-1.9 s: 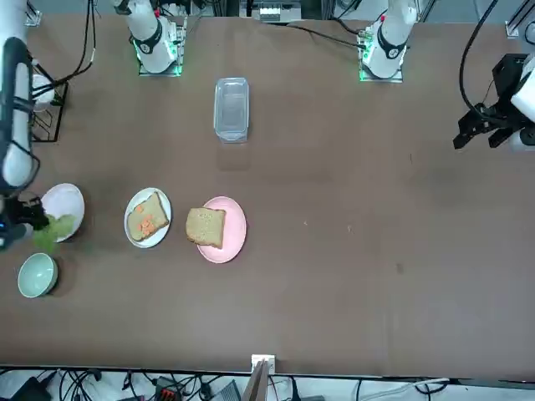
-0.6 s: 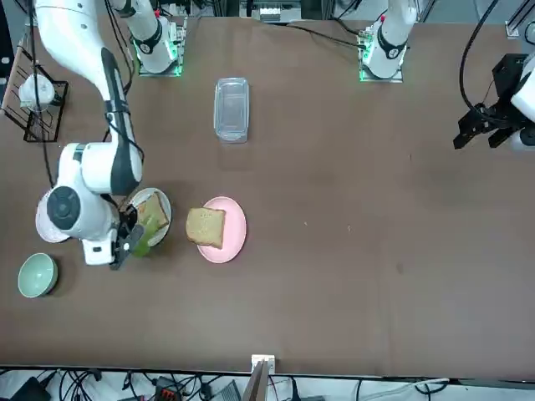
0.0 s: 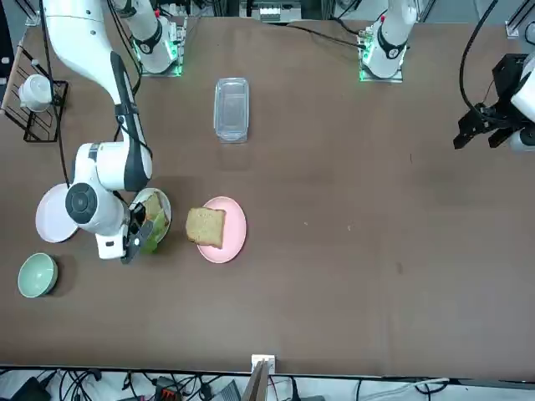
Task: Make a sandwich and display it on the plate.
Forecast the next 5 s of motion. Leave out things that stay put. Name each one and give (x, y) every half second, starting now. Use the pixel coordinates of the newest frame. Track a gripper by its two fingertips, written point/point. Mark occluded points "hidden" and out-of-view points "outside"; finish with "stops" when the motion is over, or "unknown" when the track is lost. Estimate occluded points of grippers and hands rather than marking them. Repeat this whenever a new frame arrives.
green lettuce leaf: (150, 234) (150, 227) (147, 223) (145, 221) (143, 222) stops
left gripper: (145, 228)/(143, 231) (143, 222)/(141, 226) (141, 219)/(139, 222) (139, 216)/(137, 222) (138, 210)/(134, 224) (128, 210)/(118, 226) (91, 217)/(76, 226) (85, 209)/(60, 216) (89, 204)/(58, 210) (125, 210)/(99, 213) (157, 212)/(136, 215)

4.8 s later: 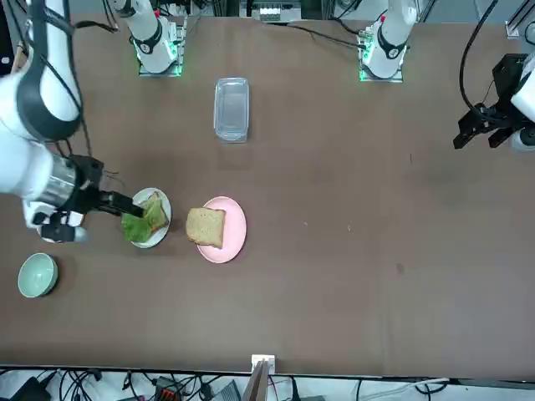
plain bread slice: (206, 227) (206, 227) (206, 227) (206, 227) (206, 227) (206, 227) (206, 227) (206, 228) (206, 229) (204, 231) (176, 220)
left gripper: (143, 212)/(120, 215) (171, 211)/(152, 215) (187, 211)/(171, 217) (192, 213)/(178, 221) (195, 219)/(181, 225) (196, 223)/(184, 228) (196, 225)/(187, 229) (194, 226)/(192, 228) (193, 226)/(191, 229) (191, 225)/(189, 228) (161, 216)/(159, 219)

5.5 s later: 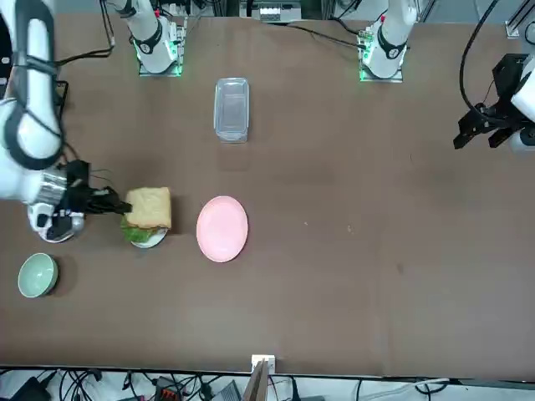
left gripper: (132, 207)/(130, 211) (129, 210)/(127, 213) (125, 212)/(124, 216) (123, 214)/(121, 218) (124, 215)/(123, 219) (126, 218)/(125, 221) (126, 219)/(124, 222) (125, 220)/(123, 223) (125, 220)/(123, 224) (125, 219)/(122, 227) (122, 219)/(117, 231)

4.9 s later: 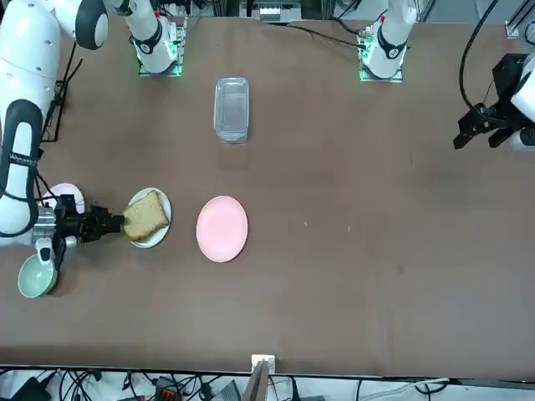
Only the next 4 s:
left gripper: (125, 219)/(120, 230) (116, 221)/(108, 236) (93, 223)/(80, 238) (70, 219)/(51, 232) (56, 207)/(28, 216) (58, 181)/(26, 186) (75, 155)/(41, 153) (80, 133)/(47, 128) (77, 124)/(43, 122)

